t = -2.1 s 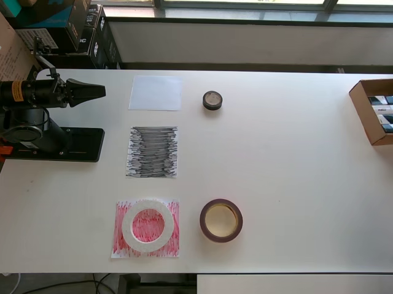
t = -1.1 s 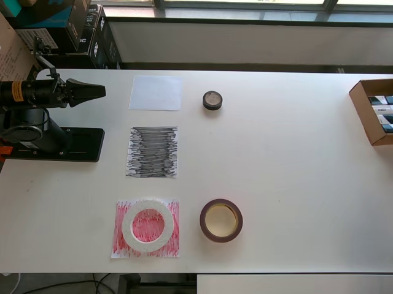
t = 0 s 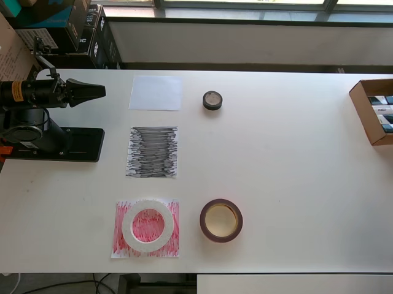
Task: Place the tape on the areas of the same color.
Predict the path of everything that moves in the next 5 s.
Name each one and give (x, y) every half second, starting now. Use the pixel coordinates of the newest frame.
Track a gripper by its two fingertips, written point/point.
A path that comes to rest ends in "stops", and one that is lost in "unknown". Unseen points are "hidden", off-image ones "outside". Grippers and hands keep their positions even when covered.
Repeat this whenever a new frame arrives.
robot's right gripper: (104, 90)/(104, 90) (104, 90)/(104, 90) (102, 88)/(102, 88) (92, 51)/(92, 51) outside outside (174, 12)/(174, 12) (183, 50)/(183, 50) (183, 74)/(183, 74) (190, 88)/(190, 88) (200, 95)/(201, 99)

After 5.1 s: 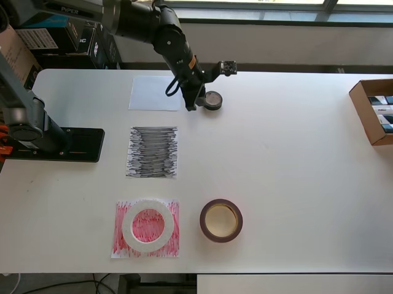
small black tape roll: (212, 100) (212, 100) (212, 100) (212, 101) (211, 102) (213, 102) (204, 109) (180, 121) (157, 132) (154, 134) (153, 138)
robot's right gripper: (202, 97)/(202, 101) (207, 93)/(207, 100) (214, 96)/(213, 103) (211, 102)/(210, 109) (210, 105)/(209, 111) (211, 108)/(210, 110) (208, 110)/(208, 112) (179, 129)/(179, 132) (158, 136)/(158, 139) (155, 138)/(155, 140) (152, 139)/(152, 142)

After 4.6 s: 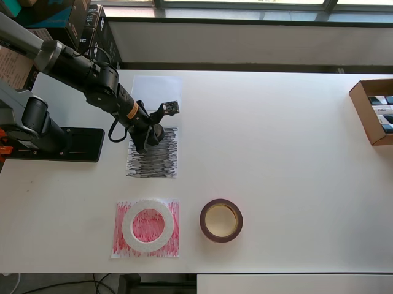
small black tape roll: (154, 134) (153, 138) (155, 144) (156, 147) (154, 149) (155, 148) (155, 146) stops
robot's right gripper: (155, 138)/(155, 140) (153, 140)/(153, 142) (156, 150)/(156, 152) (154, 152)/(154, 154) (154, 152)/(154, 155) (155, 149)/(155, 156) (163, 138)/(164, 144) (168, 134)/(168, 141) (153, 176)/(149, 184) (144, 184)/(140, 192) (155, 194)/(151, 202)

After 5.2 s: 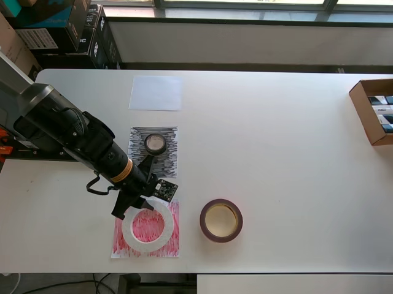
robot's right gripper: (156, 196)/(152, 204) (155, 193)/(151, 201) (155, 195)/(150, 205) (164, 202)/(158, 213) (165, 204)/(160, 214) (166, 205)/(161, 216) (167, 200)/(162, 211) (166, 202)/(161, 212) (166, 202)/(161, 212) (166, 202)/(161, 212) (161, 200)/(156, 210)

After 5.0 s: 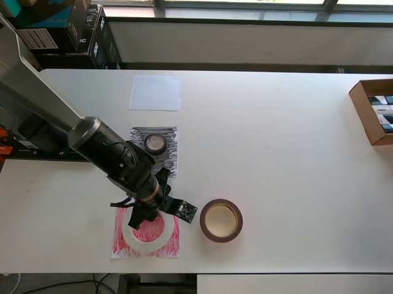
white tape roll: (148, 225) (146, 225) (156, 229) (184, 202) (200, 147) (187, 122) (175, 98) (165, 87) (159, 86) (156, 86) (158, 89)
robot's right gripper: (161, 200)/(156, 210) (160, 202)/(157, 208) (165, 201)/(162, 207) (198, 188)/(196, 194) (206, 101)/(207, 107) (178, 56)/(180, 60) (172, 55)/(173, 60) (167, 75)/(167, 80) (161, 67)/(162, 72) (157, 69)/(157, 74) (157, 73)/(158, 77)

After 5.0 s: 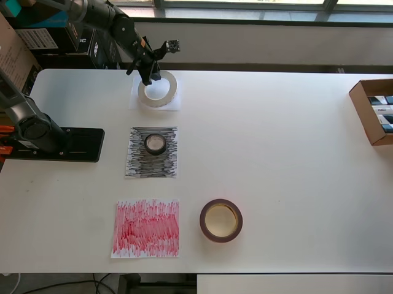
robot's right gripper: (157, 73)/(158, 77) (157, 73)/(158, 77) (156, 74)/(157, 79) (161, 65)/(162, 71) (198, 62)/(200, 68) (223, 155)/(220, 164) (190, 227)/(182, 236) (206, 237)/(197, 246) (237, 255)/(228, 263) (239, 243)/(232, 250) (234, 242)/(227, 248)

